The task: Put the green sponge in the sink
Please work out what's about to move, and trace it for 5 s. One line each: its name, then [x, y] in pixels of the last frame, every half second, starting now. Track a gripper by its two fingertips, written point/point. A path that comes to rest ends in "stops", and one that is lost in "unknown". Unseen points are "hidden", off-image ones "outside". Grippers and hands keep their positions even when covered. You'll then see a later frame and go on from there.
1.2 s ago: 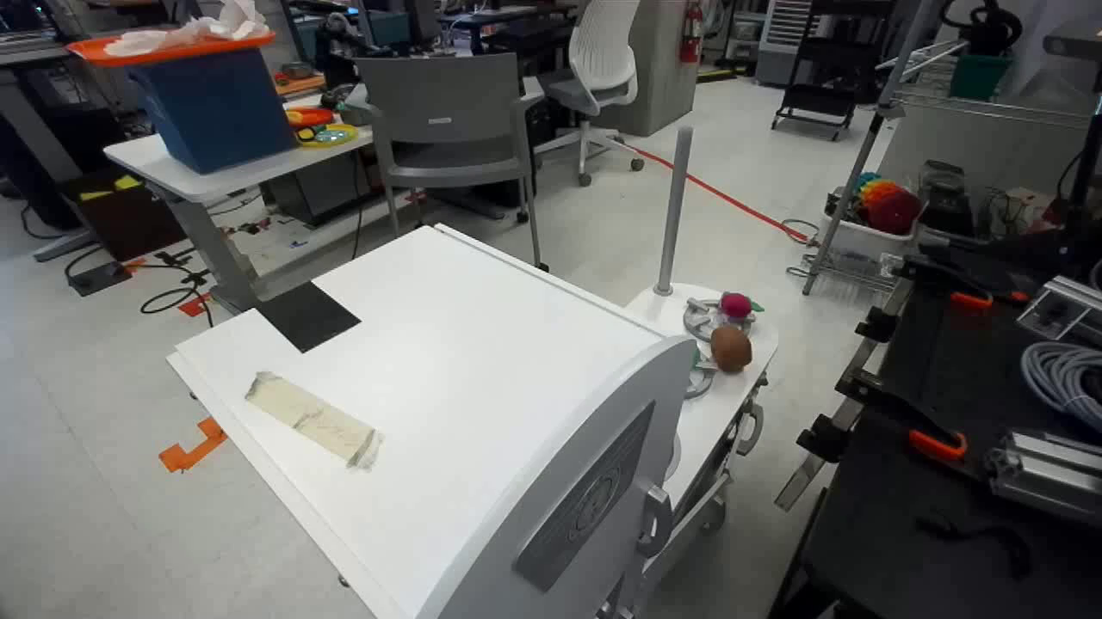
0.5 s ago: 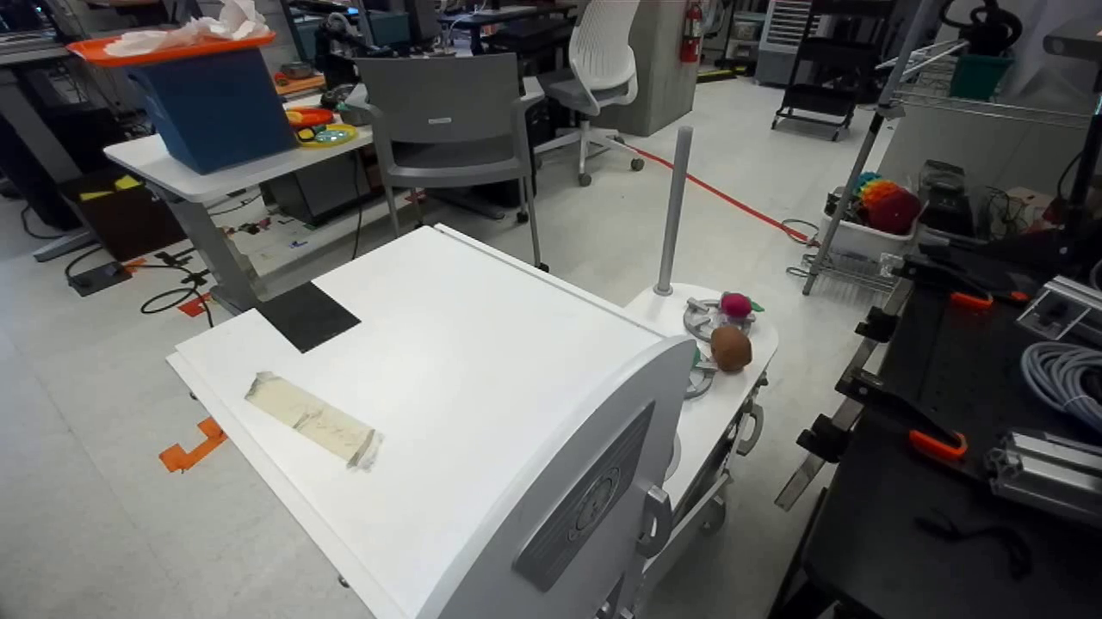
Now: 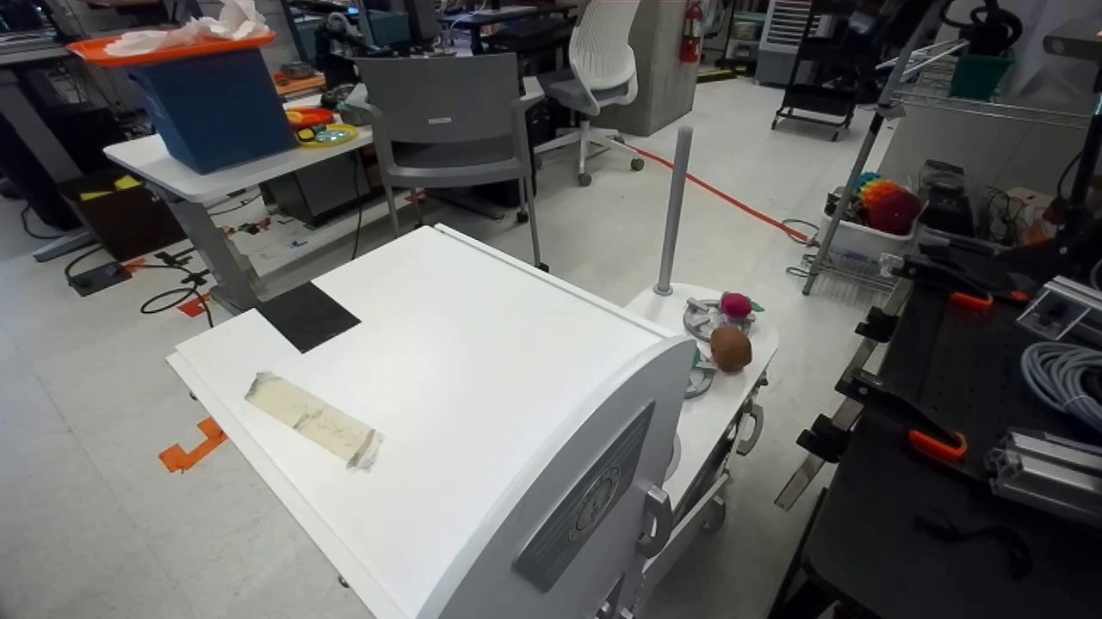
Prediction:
gripper: [886, 46]/[843, 63] [776, 146]/[734, 159] [735, 257]/[697, 276] [709, 306]/[676, 329] [697, 331]/[667, 354] [694, 334]/[667, 358] [684, 354]/[671, 367] [668, 390]/[668, 391] [647, 424]/[647, 424] [650, 427]/[649, 429] [650, 431]/[641, 449]

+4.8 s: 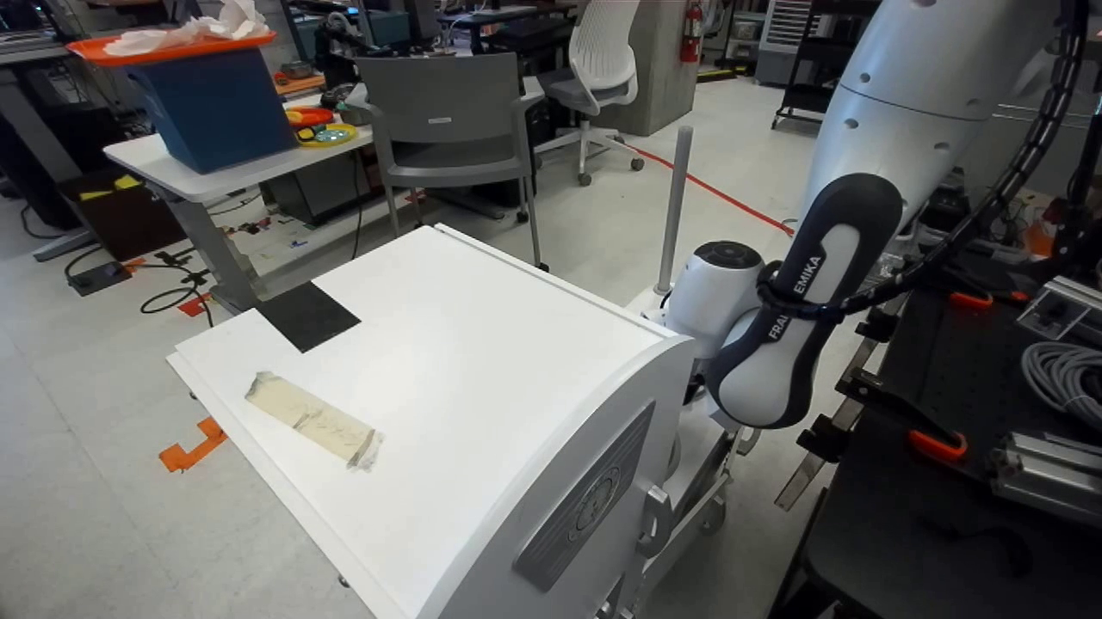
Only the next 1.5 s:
gripper: [649, 433]/[644, 443] [654, 426]/[639, 456] [659, 426]/[641, 464] [690, 419]/[670, 458]

